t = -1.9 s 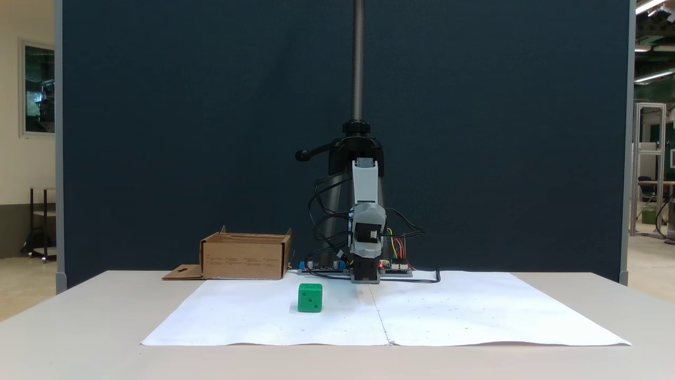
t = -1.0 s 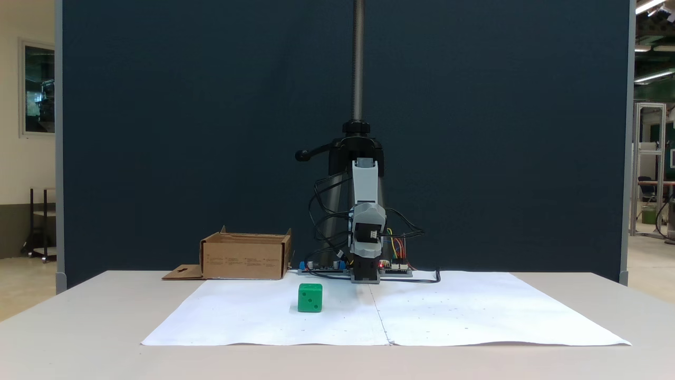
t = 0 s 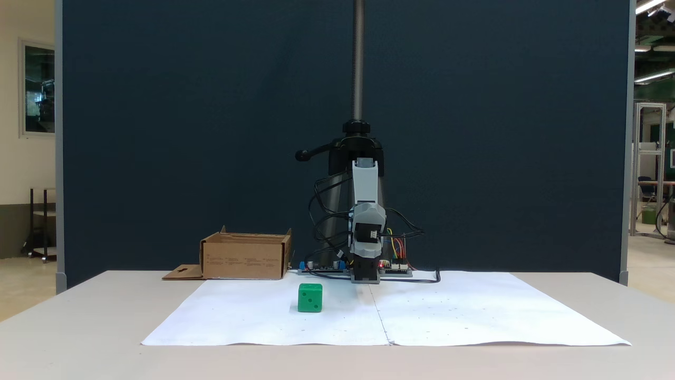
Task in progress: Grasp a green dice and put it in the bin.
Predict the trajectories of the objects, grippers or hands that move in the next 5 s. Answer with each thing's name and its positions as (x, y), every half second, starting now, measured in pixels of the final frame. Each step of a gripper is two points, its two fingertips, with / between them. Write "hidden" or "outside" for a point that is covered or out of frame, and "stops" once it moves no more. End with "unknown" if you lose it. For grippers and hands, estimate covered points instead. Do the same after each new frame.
gripper: (376, 199)/(375, 233) (374, 196)/(374, 230) (373, 180)/(372, 213) (367, 186)/(367, 210) (305, 243)/(322, 249) (273, 248)/(292, 253) (282, 259)/(293, 260) (301, 268)/(307, 267) (305, 273)/(306, 270) (307, 288)/(307, 283) (307, 298)/(309, 291)

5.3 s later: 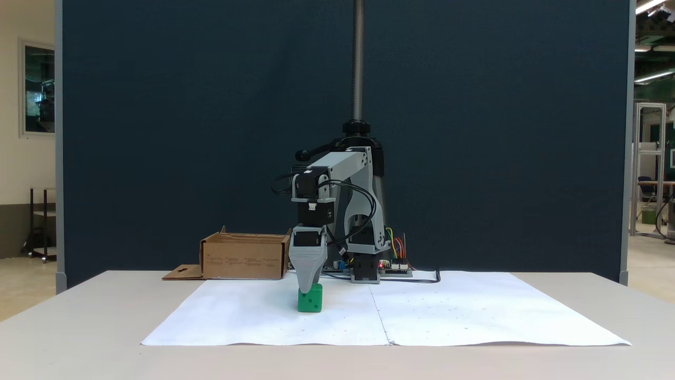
green dice: (310, 298) (310, 298) (310, 298) (310, 298) (311, 297) (289, 254) hidden hidden hidden hidden hidden
gripper: (303, 298)/(311, 292) (308, 307)/(314, 299) (308, 317)/(314, 307) (307, 318)/(313, 310) (309, 317)/(313, 312) (285, 266)/(290, 270) (215, 194)/(225, 205) (223, 202)/(234, 211) (219, 215)/(236, 225) (210, 204)/(234, 220) (222, 140)/(238, 173)

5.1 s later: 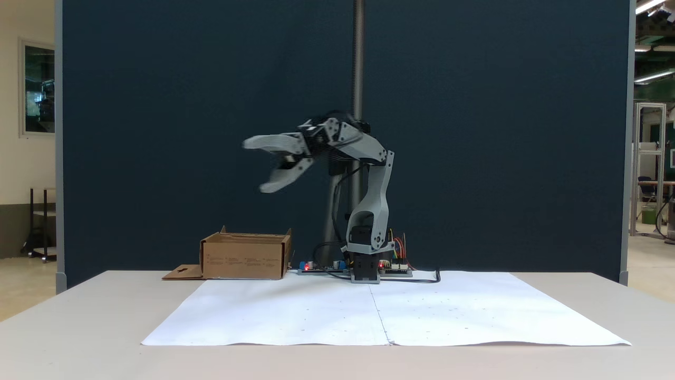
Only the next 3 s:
gripper: (247, 131)/(260, 166) (386, 187)/(384, 217) (387, 256)/(384, 279) (375, 247)/(375, 276) (372, 214)/(373, 248) (371, 189)/(372, 224) (371, 180)/(372, 215)

